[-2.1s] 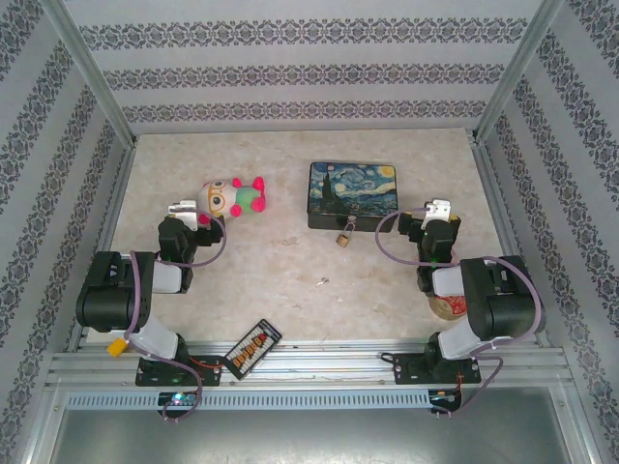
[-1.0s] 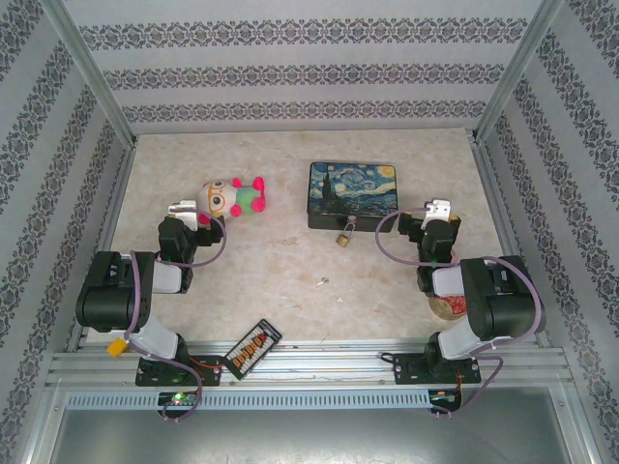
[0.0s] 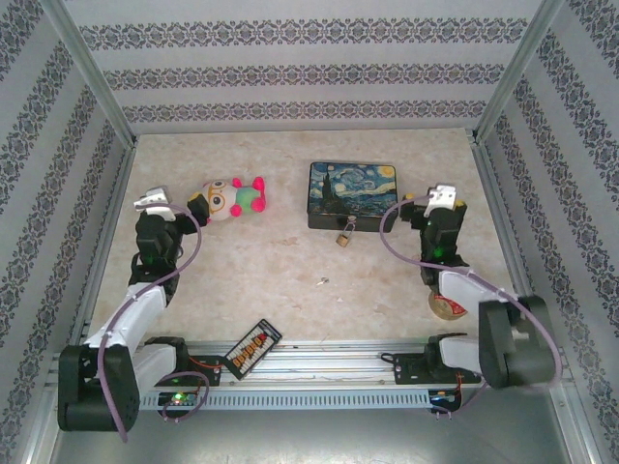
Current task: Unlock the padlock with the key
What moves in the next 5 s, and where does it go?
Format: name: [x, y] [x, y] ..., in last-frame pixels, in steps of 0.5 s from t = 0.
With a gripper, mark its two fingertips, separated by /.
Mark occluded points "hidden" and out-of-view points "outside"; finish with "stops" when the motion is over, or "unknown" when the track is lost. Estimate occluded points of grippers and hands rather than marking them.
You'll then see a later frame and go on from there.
Starry Night tin box: [352, 196] [352, 196] [352, 196] [346, 196] [334, 199] [322, 201] [309, 204] stops
brass padlock: [344, 237] [344, 237] [344, 237] [343, 238] [337, 240] [331, 242] [324, 244] [323, 245] [323, 245] hidden hidden
robot's left gripper: [164, 203]/[197, 195] [226, 206]/[255, 198] [287, 205]/[311, 201] [302, 206]/[316, 204] [273, 228]/[285, 225] [269, 228]/[281, 224] [268, 227]/[286, 222] [254, 219]/[285, 209] [225, 229]/[257, 218] [210, 239]/[242, 225] [210, 239]/[242, 226]
robot's right gripper: [414, 196]/[450, 201] [405, 187]/[439, 197] [390, 200]/[411, 209] [378, 200]/[392, 207] [347, 210]/[360, 214] [340, 206]/[353, 210] [338, 203]/[355, 207] [354, 223]/[372, 222] [334, 285]/[346, 278] [319, 285]/[329, 278] [318, 282]/[326, 277]

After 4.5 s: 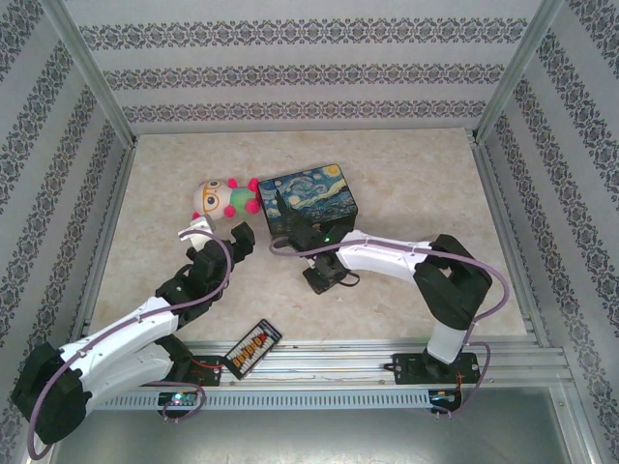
small silver key: hidden hidden hidden hidden [322, 282] hidden hidden hidden [339, 278] stops
robot's left gripper: [211, 239]/[242, 225] [210, 239]/[242, 226] [210, 239]/[241, 226] [210, 239]/[241, 226] [208, 239]/[240, 226] [211, 238]/[244, 228] [237, 225]/[270, 235] [306, 252]/[319, 289] [333, 258]/[336, 288] [337, 275]/[336, 292] [337, 269]/[337, 283]
robot's right gripper: [320, 285]/[329, 278] [318, 282]/[326, 277] [321, 281]/[328, 277] [325, 277]/[328, 276] [326, 283]/[333, 279] [327, 280]/[327, 280] [335, 266]/[335, 266] [344, 276]/[344, 276] stops

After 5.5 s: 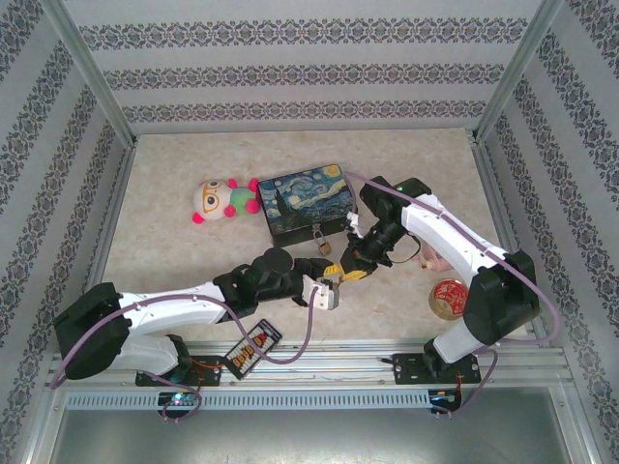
small silver key: [341, 278] [341, 278] [341, 273] [342, 264] [341, 259] [341, 259] [337, 261] stops
robot's left gripper: [338, 271]/[337, 284] [336, 275]/[335, 289] [331, 276]/[334, 292] [327, 265]/[337, 280] [336, 263]/[343, 272] [339, 261]/[339, 262] [332, 266]/[332, 266] [335, 265]/[335, 265] [336, 263]/[336, 263] [335, 261]/[335, 261] [326, 251]/[336, 272]
robot's right gripper: [343, 278]/[344, 278] [344, 277]/[344, 277] [345, 272]/[346, 272] [345, 259]/[345, 259] [344, 257]/[344, 257] [343, 257]/[344, 257] [344, 253]/[351, 255] [340, 259]/[348, 263] [337, 258]/[343, 262] [338, 259]/[339, 259] [339, 255]/[339, 255]

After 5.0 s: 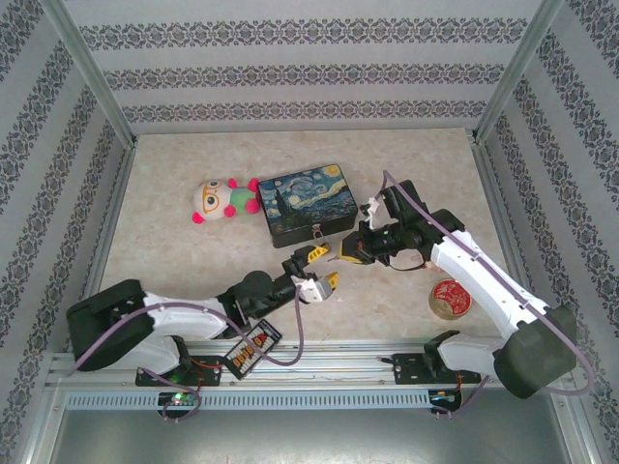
small silver key: [335, 258] [330, 235] [326, 213] [323, 215] [320, 215] [316, 215] [312, 215] stops
robot's left gripper: [327, 251]/[336, 272] [283, 221]/[303, 238] [294, 219]/[306, 226] [316, 218]/[322, 224] [309, 211]/[314, 216] [304, 213]/[310, 219] [307, 215]/[311, 219] [304, 211]/[311, 218] [299, 208]/[306, 217] [298, 208]/[304, 213] [301, 209]/[304, 211]
robot's right gripper: [339, 255]/[339, 255] [339, 239]/[339, 239] [333, 212]/[333, 212] [328, 215]/[328, 215] [327, 214]/[327, 214] [322, 215]/[322, 215] [317, 216]/[317, 216] [317, 213]/[317, 213] [317, 212]/[317, 212] [314, 215]/[314, 214] [313, 215]/[313, 215]

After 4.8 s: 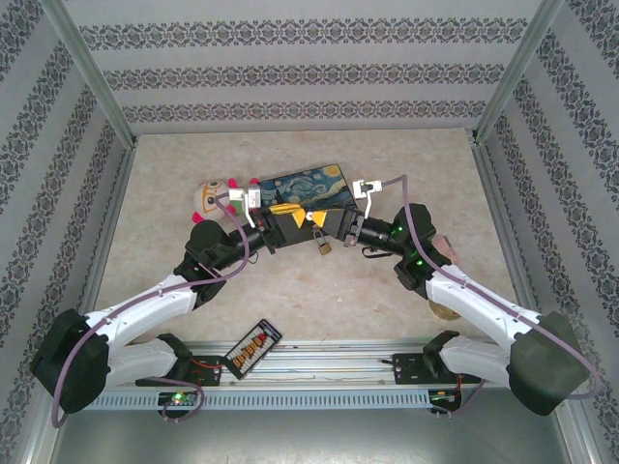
small silver key: [309, 216] [309, 215] [311, 220] [316, 227] [308, 234] [309, 235] [309, 234] [309, 232] [316, 224] [335, 226] [359, 237]
robot's left gripper: [300, 208]/[303, 211] [304, 209]/[304, 210] [304, 210]/[304, 210] [313, 237]/[313, 237] [301, 232]/[301, 232] [308, 231]/[308, 231] [309, 229]/[309, 229] [308, 226]/[308, 226] [306, 223]/[308, 225] [272, 207]/[294, 215] [287, 239]/[320, 241]
robot's right gripper: [313, 216]/[313, 216] [313, 214]/[313, 214] [323, 216]/[328, 215] [334, 230]/[344, 229] [330, 234]/[336, 229] [314, 236]/[317, 230] [311, 237]/[312, 232] [310, 236]/[311, 234] [312, 232]/[312, 232] [342, 224]/[342, 224] [365, 246]/[365, 246]

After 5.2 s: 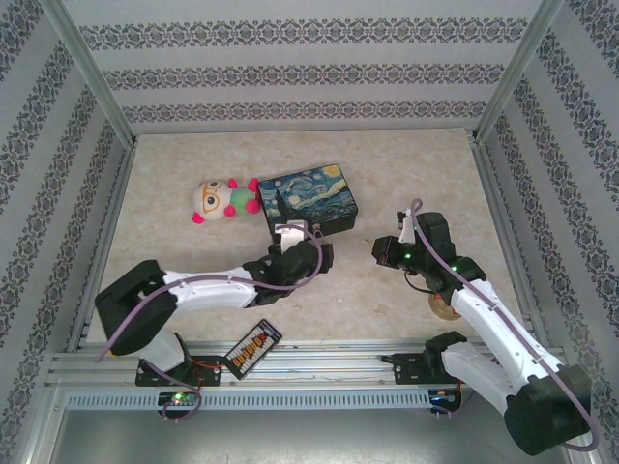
small silver key: [368, 242] [381, 241] [381, 238] [382, 235] [382, 236] [381, 235] [381, 234] [380, 233] [379, 235] [378, 239] [368, 259]
robot's left gripper: [291, 246]/[325, 247] [303, 244]/[335, 241] [300, 242]/[327, 238] [297, 247]/[321, 247] [303, 245]/[319, 244] [305, 243]/[318, 243] [307, 244]/[318, 244] [307, 244]/[319, 244] [309, 244]/[322, 244] [312, 244]/[321, 244] [322, 250]/[331, 250]
robot's right gripper: [373, 247]/[373, 247] [383, 245]/[383, 245] [385, 242]/[385, 243] [385, 240]/[385, 241] [385, 241]/[385, 241] [384, 240]/[384, 240] [383, 239]/[384, 239] [383, 238]/[383, 239] [382, 238]/[382, 239] [381, 239]/[382, 239] [368, 265]/[368, 265]

